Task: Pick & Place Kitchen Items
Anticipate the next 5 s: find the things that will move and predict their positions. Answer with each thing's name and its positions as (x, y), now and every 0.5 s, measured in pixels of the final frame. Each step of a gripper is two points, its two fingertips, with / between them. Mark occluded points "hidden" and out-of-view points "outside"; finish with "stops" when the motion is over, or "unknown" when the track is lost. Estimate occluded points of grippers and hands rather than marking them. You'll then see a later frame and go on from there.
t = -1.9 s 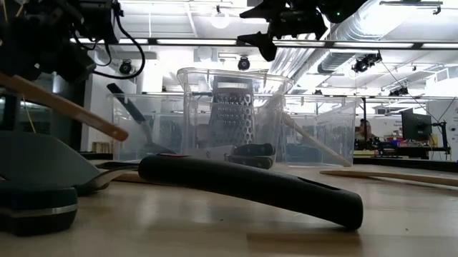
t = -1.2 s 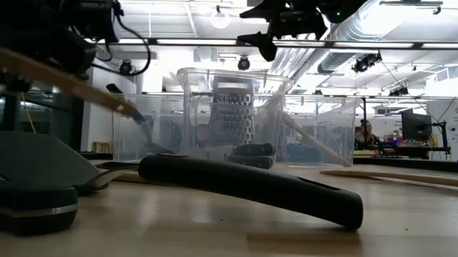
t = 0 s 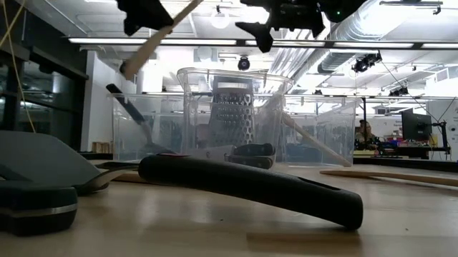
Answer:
wooden spoon: (159, 37) (176, 34) (193, 32) (205, 30) (209, 30) (212, 30) (217, 31) (223, 31) (263, 41) (298, 79) (298, 92)
robot's left gripper: (172, 21)/(174, 16) (204, 9)/(205, 4) (211, 2)/outside outside outside outside outside (218, 2)/outside (207, 1)/outside stops
robot's right gripper: (241, 1)/(236, 22) outside outside outside outside outside outside outside (254, 3)/(255, 8) (276, 52)/(278, 54) (271, 76)/(274, 78)

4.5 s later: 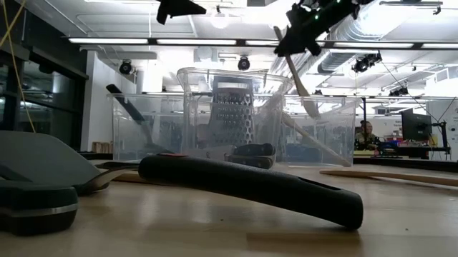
wooden spoon: (298, 79) (298, 92) (299, 105) (300, 118) (306, 128) (309, 133) (311, 138) stops
robot's left gripper: (206, 2)/outside (206, 3)/outside (206, 4)/outside (205, 5)/outside (205, 6)/outside (196, 9)/outside (178, 28)/(188, 17) (157, 47)/(169, 39) (139, 53)/(152, 46) (125, 72)/(138, 62) (121, 81)/(132, 67)
robot's right gripper: (276, 52)/(278, 54) (271, 76)/(274, 78) (267, 88)/(271, 90) (272, 96)/(276, 99) (277, 107)/(281, 108) (275, 109)/(285, 113) (274, 92)/(284, 98) (273, 60)/(280, 68) (282, 42)/(286, 52) stops

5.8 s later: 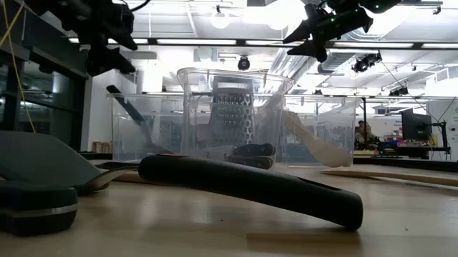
small black-handled knife: (100, 167) (100, 167) (100, 167) (100, 167) (100, 167) (99, 167) (88, 164) (92, 123) (113, 72) (140, 49) (169, 33)
robot's left gripper: (136, 60)/(138, 39) (139, 67)/(134, 49) (135, 106)/(116, 102) (127, 140)/(102, 142) (127, 148)/(99, 151) (122, 160)/(101, 162) (102, 168)/(95, 169) (92, 122)/(85, 121) (125, 59)/(120, 59) (146, 49)/(141, 50) (171, 16)/(167, 19)
robot's right gripper: (284, 42)/(288, 52) (285, 46)/(289, 56) (291, 52)/(296, 63) (299, 35)/(303, 47) (307, 31)/(312, 43) (307, 30)/(311, 42) (307, 30)/(311, 42) (307, 27)/(310, 40) (303, 6)/(300, 26) outside/(254, 18) (225, 3)/(223, 25)

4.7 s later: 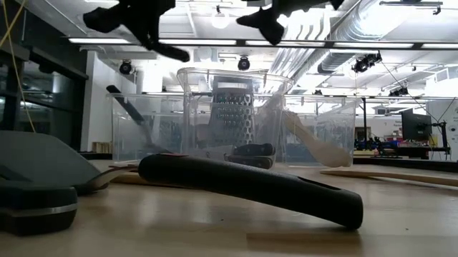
small black-handled knife: (152, 45) (180, 25) (204, 11) (224, 2) (229, 2) (230, 3) (229, 5) (226, 17) (232, 34) (240, 56) (243, 61)
robot's left gripper: (156, 38)/(152, 41) (181, 8)/(177, 12) outside/(200, 1) outside outside outside outside outside outside/(178, 0) (141, 9)/(147, 16) (156, 48)/(163, 44)
robot's right gripper: (241, 1)/(239, 22) (225, 1)/(223, 22) (237, 1)/(231, 23) outside/(235, 18) outside/(231, 8) outside/(231, 3) outside/(227, 6) (228, 22)/(227, 30) (243, 44)/(244, 52) (249, 60)/(252, 68) (252, 67)/(256, 74)

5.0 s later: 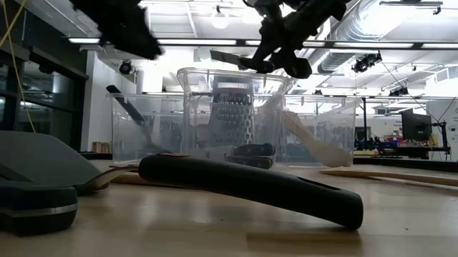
small black-handled knife: (243, 61) (246, 61) (242, 65) (233, 81) (235, 85) (235, 111) (236, 144) (236, 151) stops
robot's left gripper: (156, 48)/(163, 44) (172, 43)/(176, 33) (166, 26)/(167, 13) (166, 27)/(167, 15) (165, 27)/(167, 15) (165, 28)/(167, 14) (165, 27)/(167, 13) (165, 26)/(166, 11) (161, 26)/(161, 12) (153, 17)/(153, 2) (152, 21)/(152, 6)
robot's right gripper: (252, 67)/(256, 74) (256, 67)/(261, 72) (253, 74)/(258, 79) (243, 88)/(248, 94) (248, 87)/(254, 93) (255, 90)/(263, 97) (249, 85)/(259, 95) (244, 61)/(251, 71) (275, 43)/(281, 54) (351, 57)/(358, 64) (406, 78)/(422, 87)

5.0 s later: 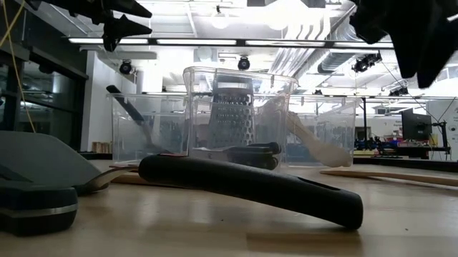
small black-handled knife: (236, 151) (236, 151) (236, 151) (236, 151) (236, 151) (234, 150) (223, 150) stops
wooden fork: (401, 176) (401, 176) (401, 176) (400, 174) (396, 161) (378, 97) (370, 71) (365, 57) (361, 44) (345, 40) (321, 49)
tall clear plastic bin: (239, 120) (239, 120) (239, 120) (239, 120) (239, 120) (233, 120) (216, 120) (213, 120) stops
knife with riveted black handle: (236, 151) (236, 151) (236, 151) (236, 151) (236, 151) (232, 151) (219, 151) stops
knife with riveted black handle: (234, 160) (234, 160) (234, 160) (234, 160) (234, 160) (229, 160) (217, 159) stops
robot's left gripper: (152, 21)/(152, 6) (147, 31)/(146, 17) stops
robot's right gripper: (406, 78)/(422, 87) (415, 127)/(437, 135) (418, 179)/(439, 180) (429, 200)/(444, 198) (423, 180)/(431, 180) (387, 100)/(392, 105) (373, 64)/(376, 69) (379, 51)/(381, 57) (374, 33)/(376, 39) (341, 40)/(344, 43) (312, 52)/(316, 53)

